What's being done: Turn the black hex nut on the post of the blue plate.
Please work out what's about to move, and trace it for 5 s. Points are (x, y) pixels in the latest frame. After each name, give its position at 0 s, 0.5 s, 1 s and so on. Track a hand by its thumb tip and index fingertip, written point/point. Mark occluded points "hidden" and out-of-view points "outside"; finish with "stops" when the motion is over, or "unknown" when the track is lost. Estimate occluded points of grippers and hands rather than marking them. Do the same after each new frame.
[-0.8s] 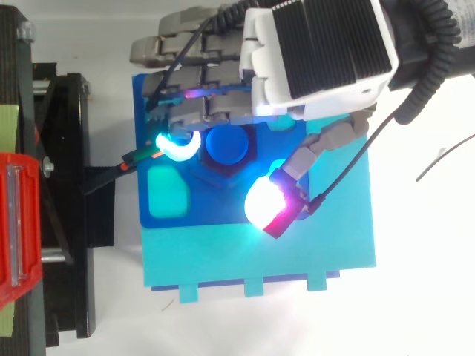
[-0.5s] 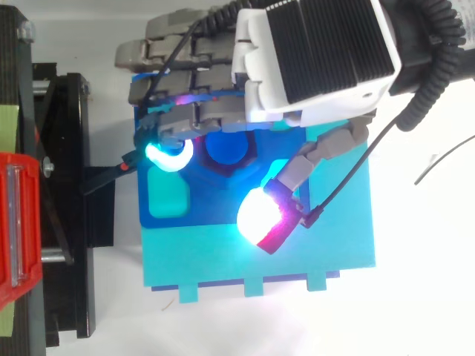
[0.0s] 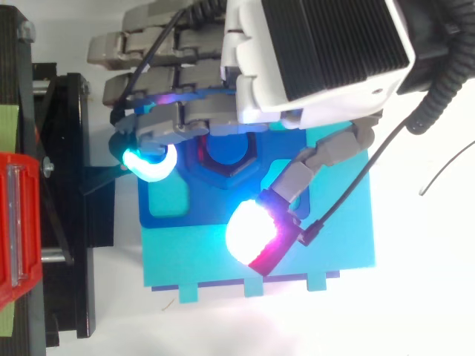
five-fingered robot hand: (241, 245)/(149, 170) (330, 237)/(232, 153) (388, 235)/(277, 161) (447, 234)/(322, 169) (454, 208)/(315, 152) (457, 195)/(311, 143) (456, 196)/(308, 144) stops

